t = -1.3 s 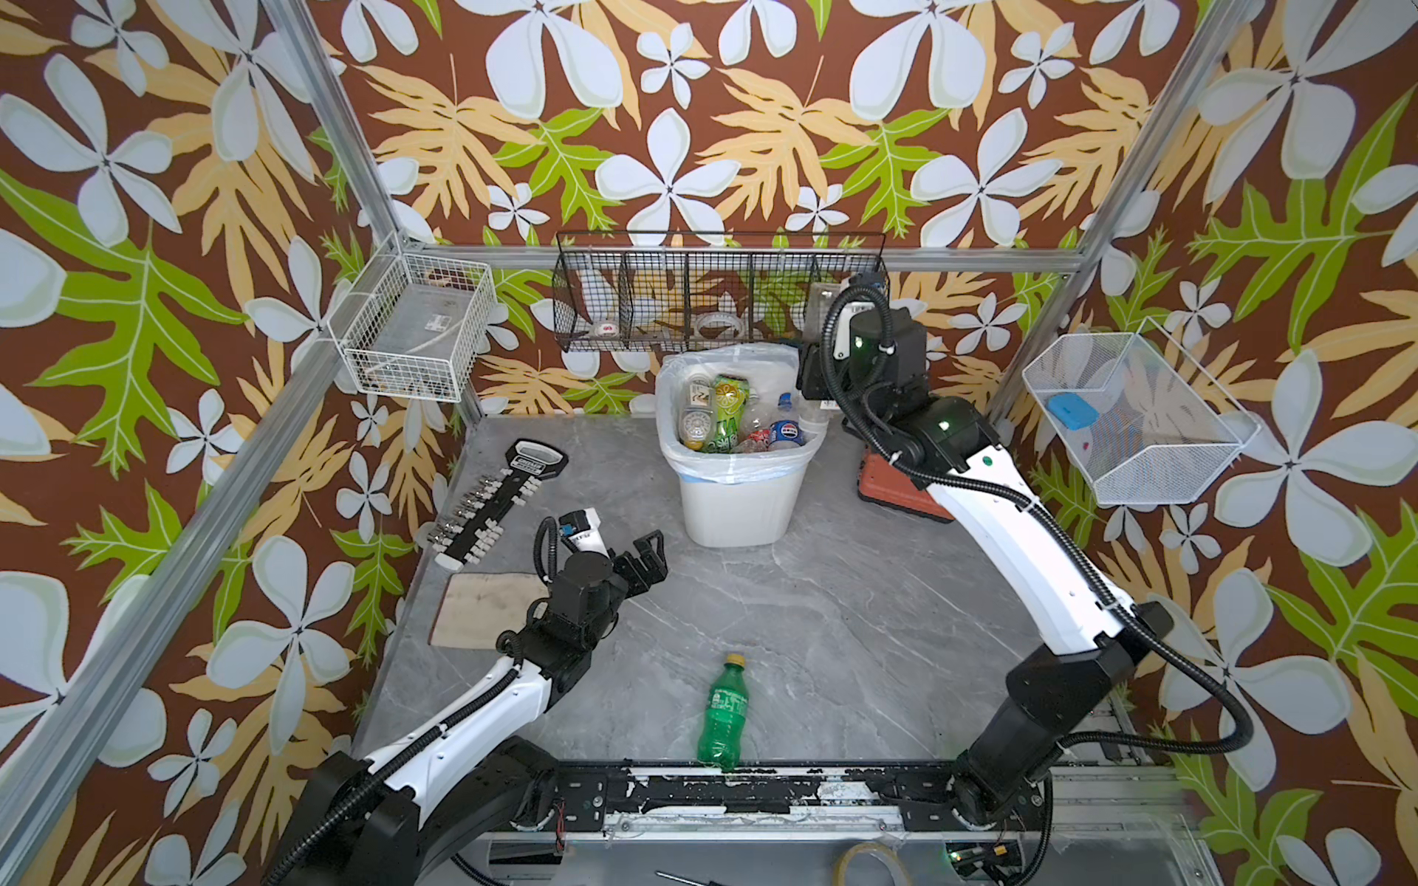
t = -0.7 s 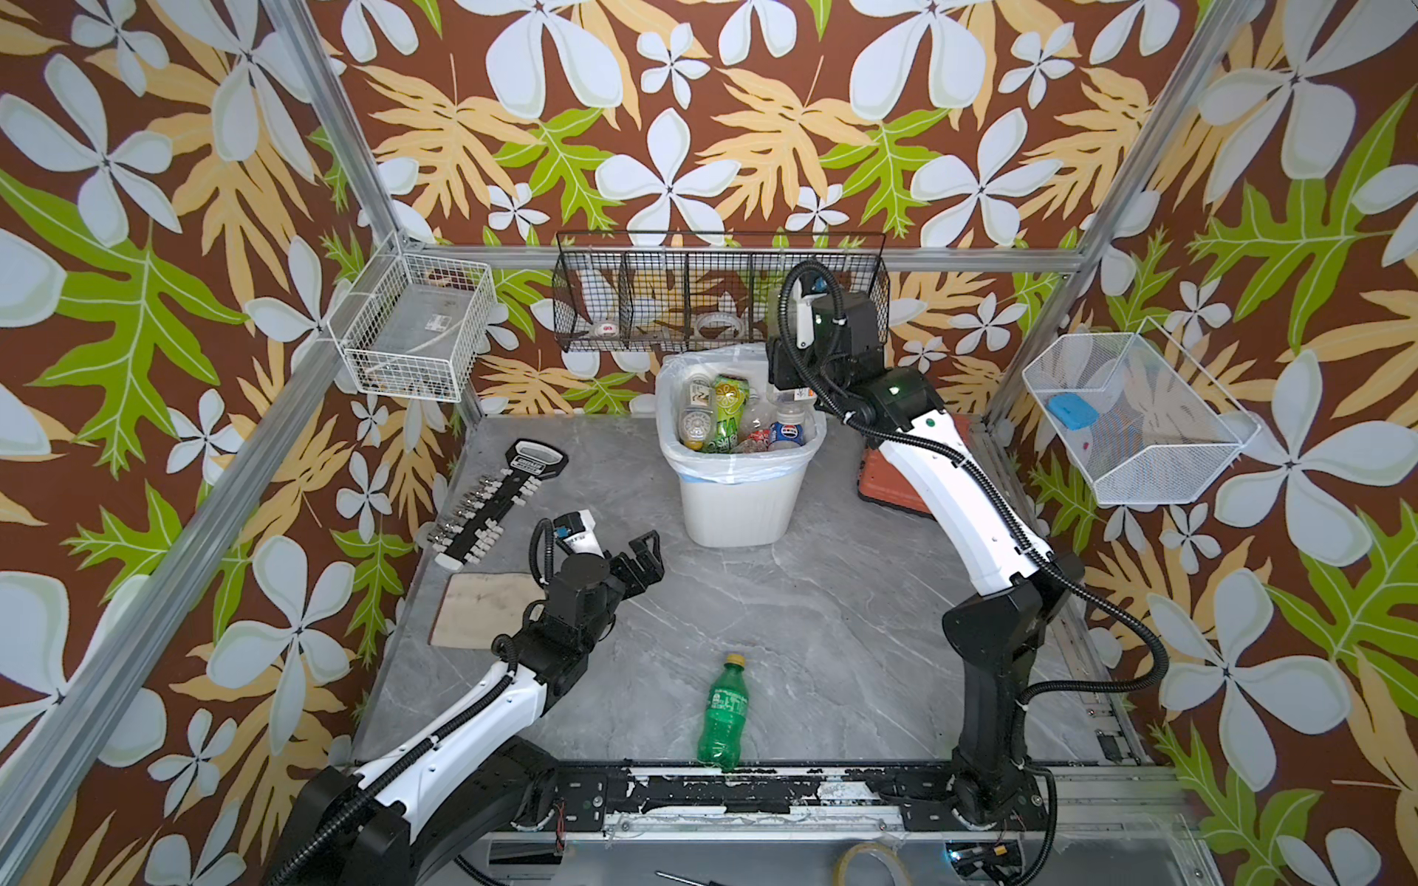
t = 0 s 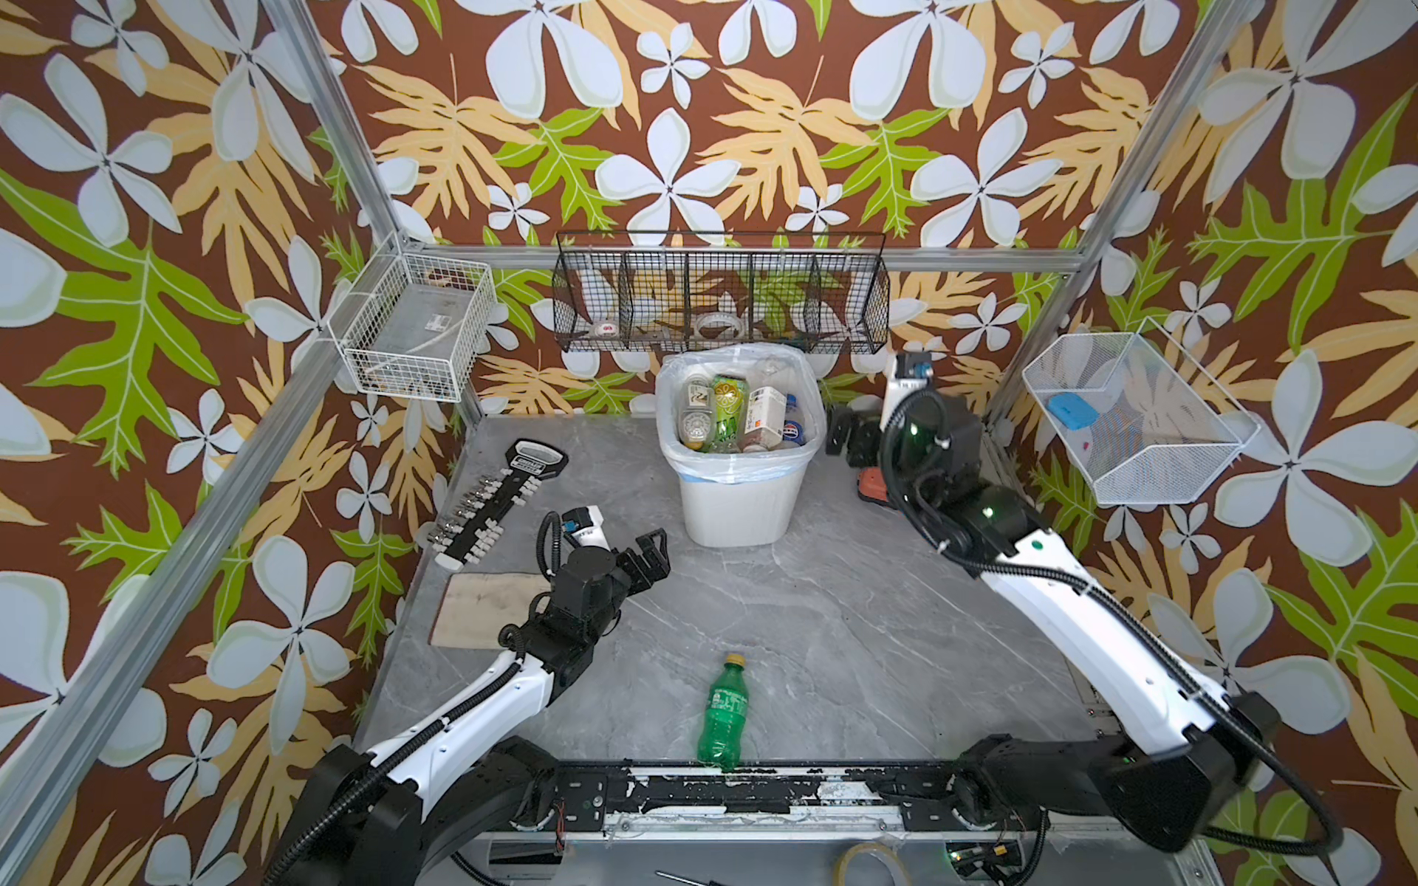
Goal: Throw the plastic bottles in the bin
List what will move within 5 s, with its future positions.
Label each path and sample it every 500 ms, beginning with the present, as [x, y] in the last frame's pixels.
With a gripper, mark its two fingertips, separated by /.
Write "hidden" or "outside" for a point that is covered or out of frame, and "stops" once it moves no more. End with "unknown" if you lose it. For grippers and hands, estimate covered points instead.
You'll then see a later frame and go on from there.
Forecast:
green plastic bottle: [724, 713] [724, 713] [724, 713] [724, 713] [725, 710] [721, 649] [714, 525] [715, 420] [729, 380] [729, 408] [729, 408]
left gripper: [642, 538]/[662, 532] [647, 549]/[669, 547] [694, 621]/[712, 627] [720, 688]/[746, 696] [707, 716]/[750, 723] [702, 656]/[744, 660] [696, 534]/[737, 532] [696, 434]/[739, 428] [719, 376]/[756, 376] [700, 391]/[739, 393] [565, 497]/[625, 486]
right gripper: [833, 410]/[862, 405] [857, 441]/[873, 450] [848, 445]/[866, 454] [844, 449]/[863, 458] [850, 454]/[868, 462] [856, 456]/[873, 465] [858, 456]/[874, 465] [859, 454]/[877, 465] [864, 458]/[883, 468] [865, 462]/[885, 471] [872, 468]/[892, 477]

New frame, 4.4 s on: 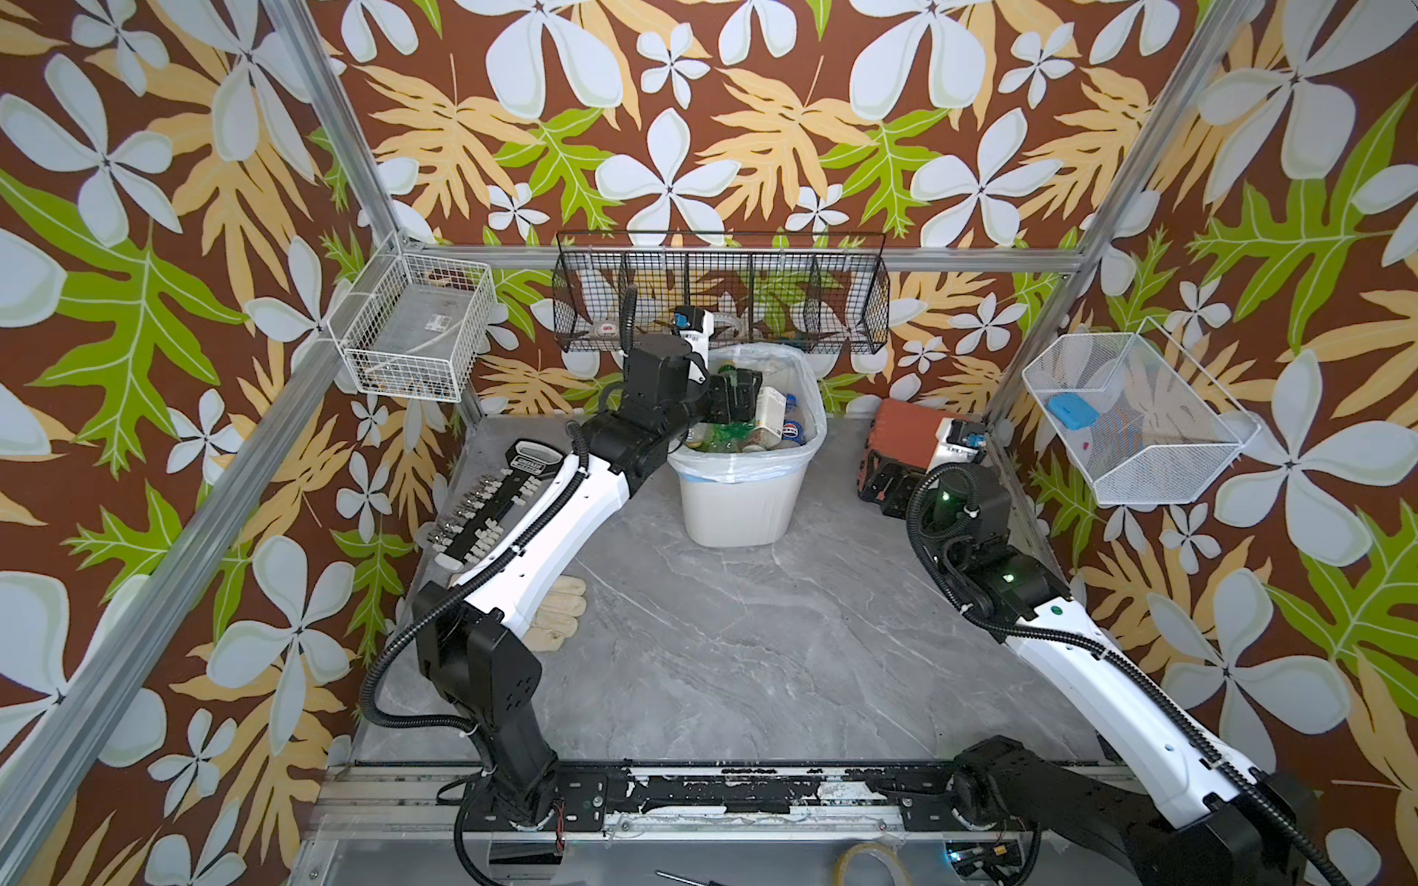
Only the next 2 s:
left gripper: [727, 370]/[762, 374] [592, 476]/[648, 468] [520, 556]/[580, 541] [514, 563]/[576, 548] [496, 558]/[579, 532]
right gripper: [864, 461]/[884, 470] [870, 467]/[890, 476] [898, 519]/[951, 530] [915, 553]/[988, 565] [912, 546]/[981, 553]

